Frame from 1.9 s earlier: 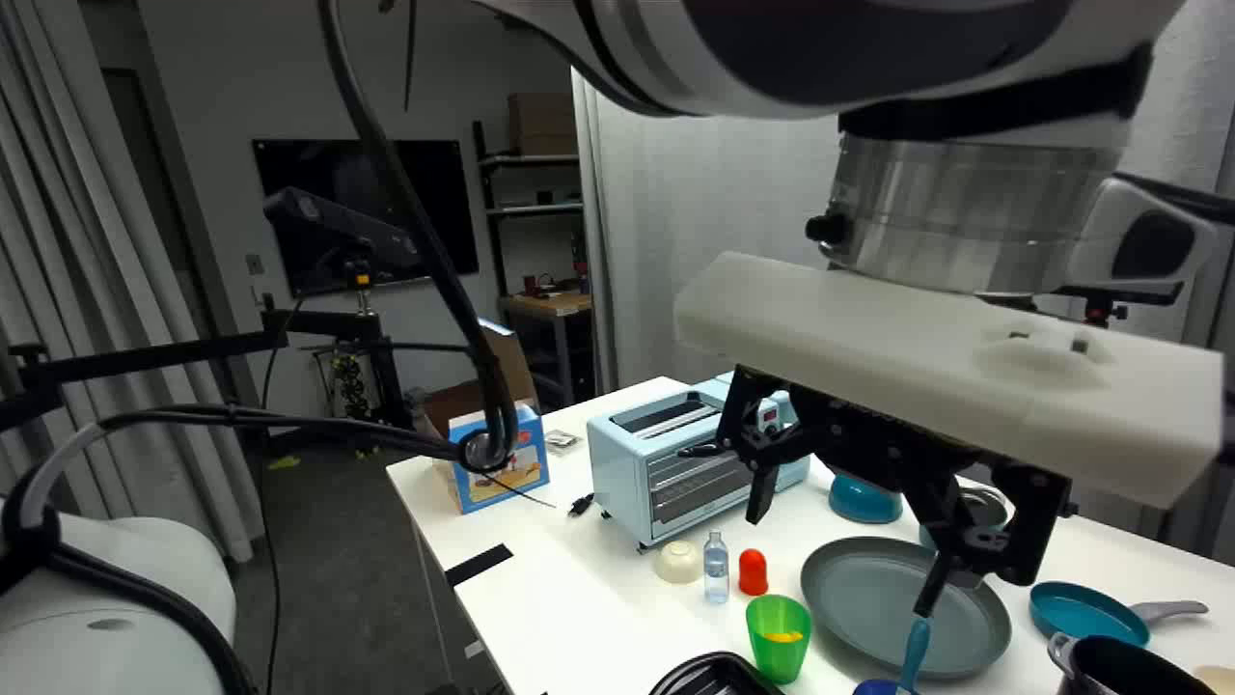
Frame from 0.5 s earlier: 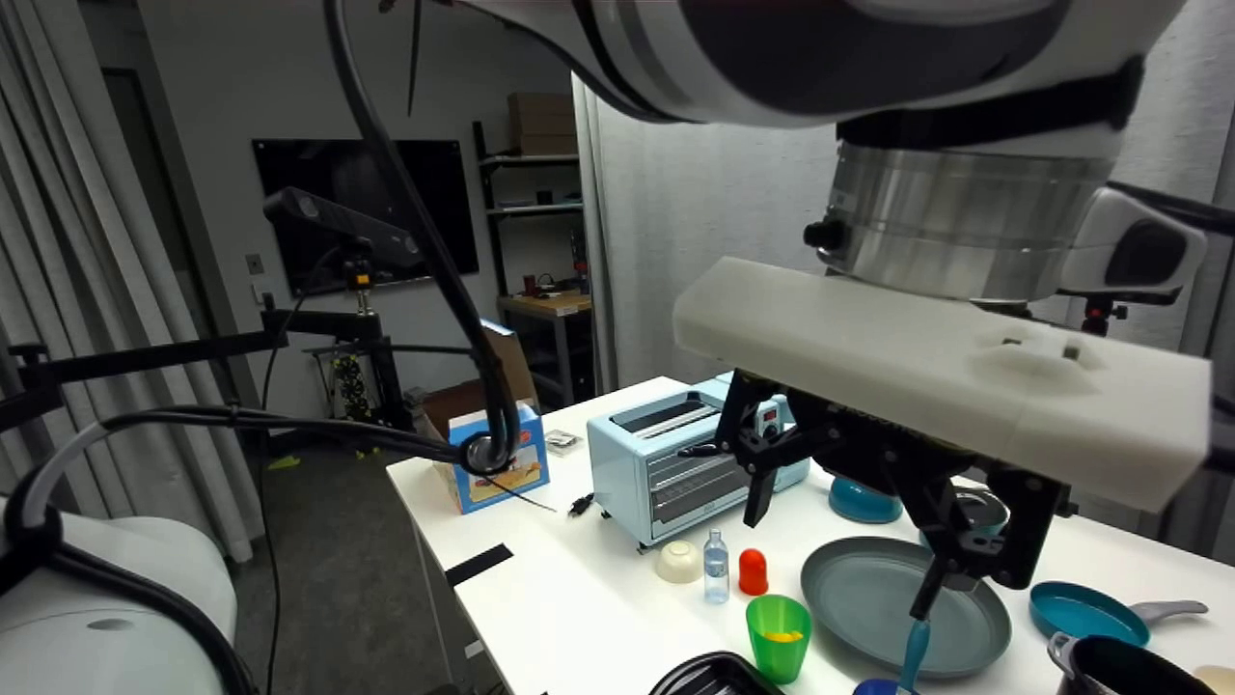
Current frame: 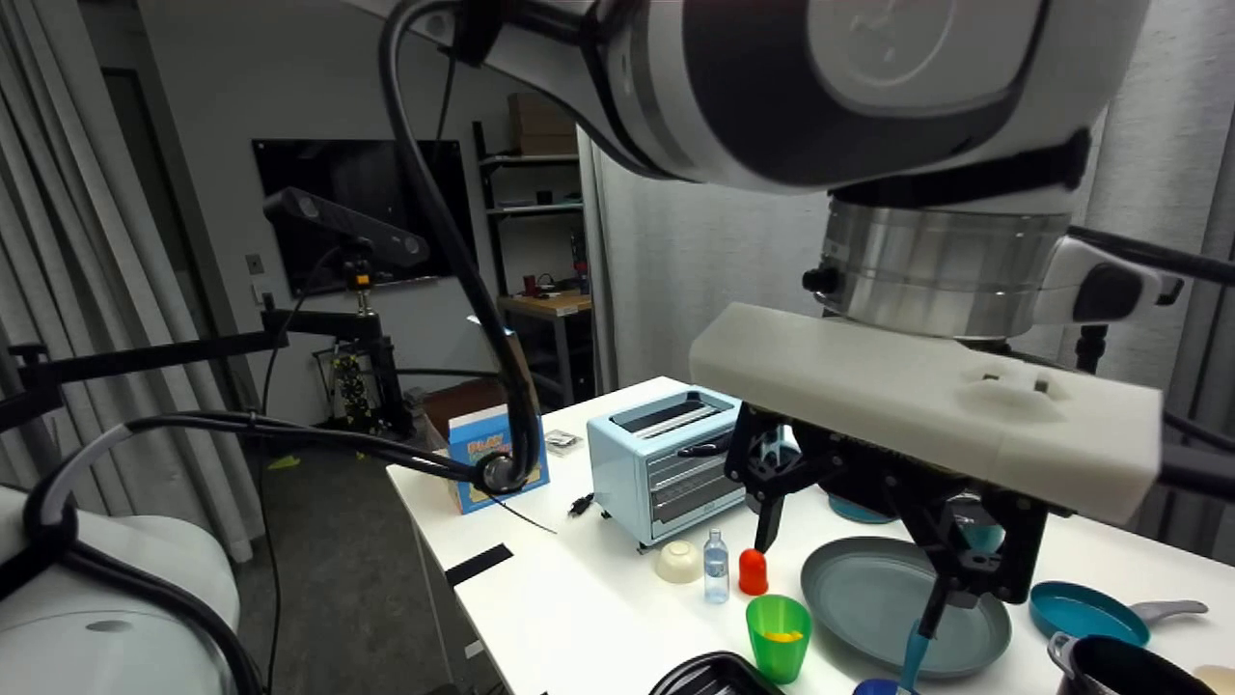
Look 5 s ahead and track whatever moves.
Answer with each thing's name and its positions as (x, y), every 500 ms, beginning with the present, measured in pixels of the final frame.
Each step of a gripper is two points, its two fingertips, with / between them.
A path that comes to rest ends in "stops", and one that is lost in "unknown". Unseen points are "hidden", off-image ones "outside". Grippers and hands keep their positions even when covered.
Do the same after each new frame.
gripper: (927, 629)/(776, 553) (922, 664)/(779, 602) outside/(816, 647) outside/(836, 667) (955, 685)/(838, 646) (970, 663)/(860, 628) (976, 678)/(869, 640) (958, 679)/(858, 637) (957, 690)/(859, 645) (958, 687)/(864, 645) (955, 692)/(889, 662)

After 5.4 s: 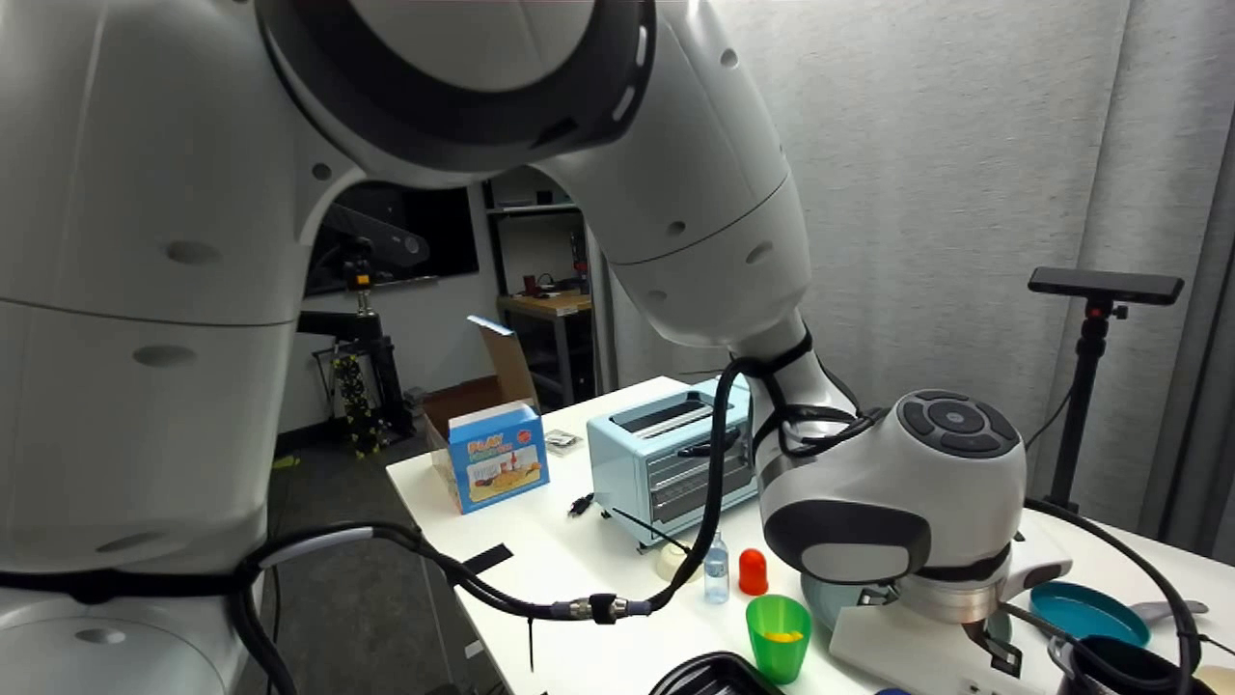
cream slotted spoon with teal handle: hidden hidden (922, 662) (974, 643) (1026, 624) hidden hidden hidden hidden hidden hidden
gripper: (937, 684)/(915, 674) (941, 674)/(921, 666) (944, 629)/(924, 622) (971, 577)/(949, 572) (1038, 570)/(1013, 566) (1133, 596)/(1101, 590) (1159, 639)/(1125, 630) (1156, 681)/(1122, 671) outside outside outside

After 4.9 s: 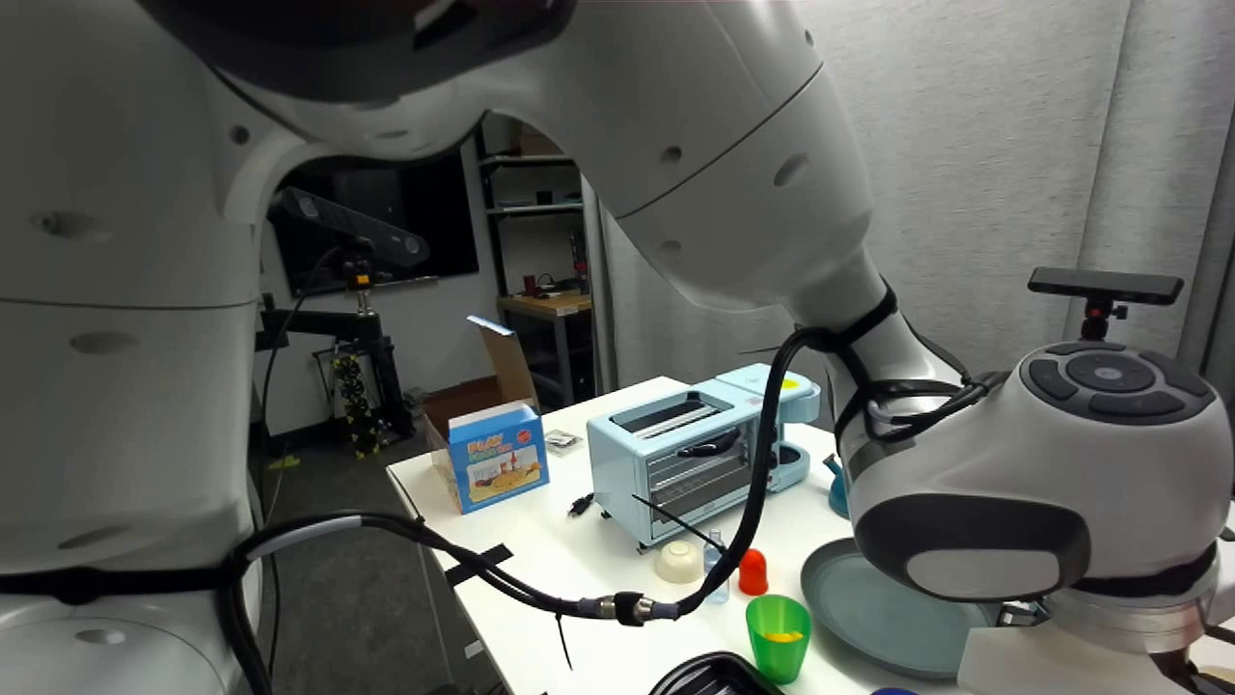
gripper: outside outside outside/(1046, 671) outside/(992, 678) outside outside outside outside outside outside outside

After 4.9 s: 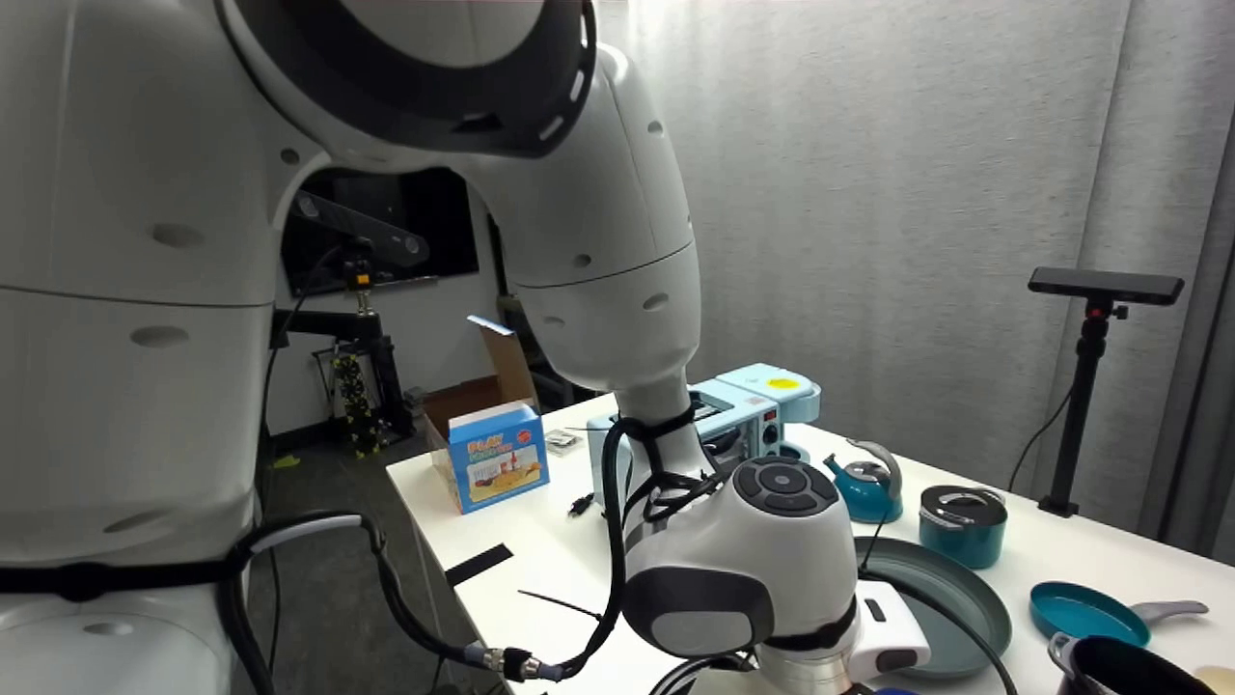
cream pasta server with teal handle: hidden hidden hidden hidden hidden hidden (851, 670) (878, 637) (914, 617) (922, 611) (942, 608)
gripper: outside outside outside outside outside (832, 690)/(819, 684) (871, 651)/(856, 647) (888, 619)/(873, 616) (923, 594)/(908, 592) (930, 589)/(914, 585) (958, 583)/(941, 579)

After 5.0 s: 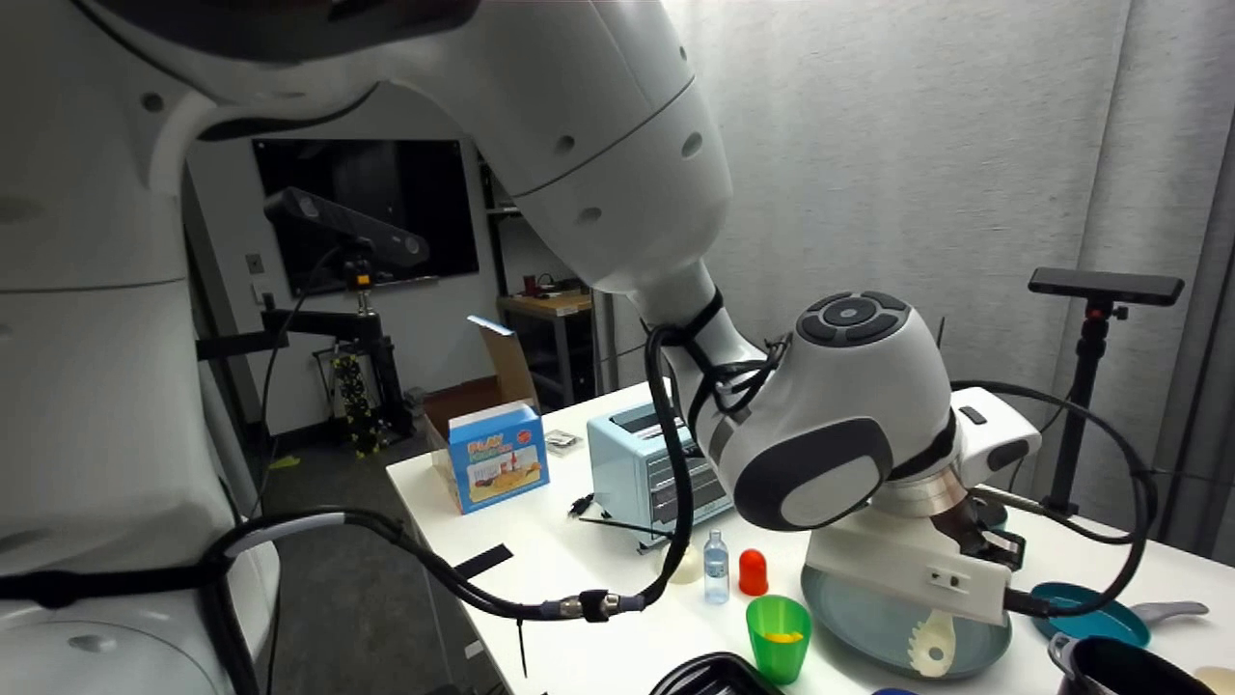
cream pasta server with teal handle: (942, 608) (986, 658) hidden hidden hidden hidden (930, 668) (951, 668) hidden hidden hidden
gripper: (958, 583)/(941, 579) (1005, 640)/(986, 633) (978, 667)/(961, 660) (957, 661)/(941, 654) (926, 663)/(911, 657) (919, 661)/(904, 655) (943, 646)/(928, 640) (968, 644)/(952, 637) (916, 654)/(901, 647) (930, 666)/(914, 659) (933, 661)/(917, 654)

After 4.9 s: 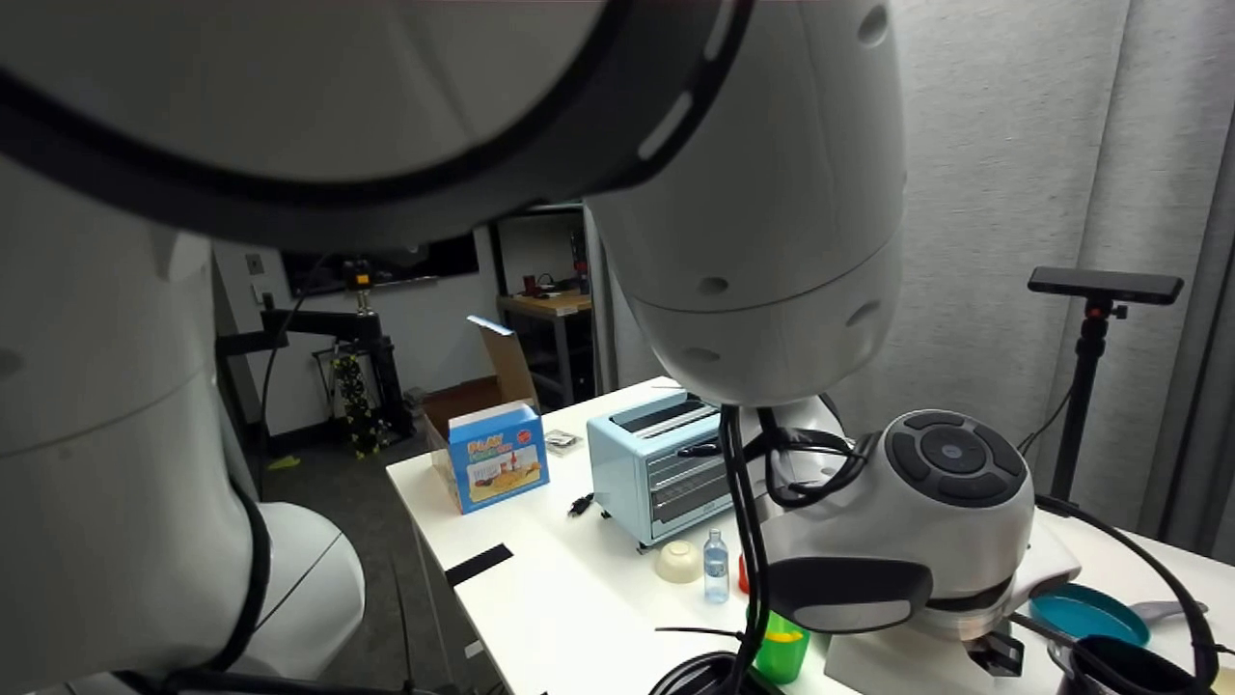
gripper: (935, 663)/(919, 656) (907, 644)/(892, 638) (907, 643)/(892, 637) (926, 640)/(911, 635) (929, 641)/(914, 636) (933, 645)/(917, 639) (949, 653)/(903, 637) (973, 659)/(878, 625) (963, 652)/(867, 622) (924, 651)/(829, 629) (861, 622)/(774, 610)

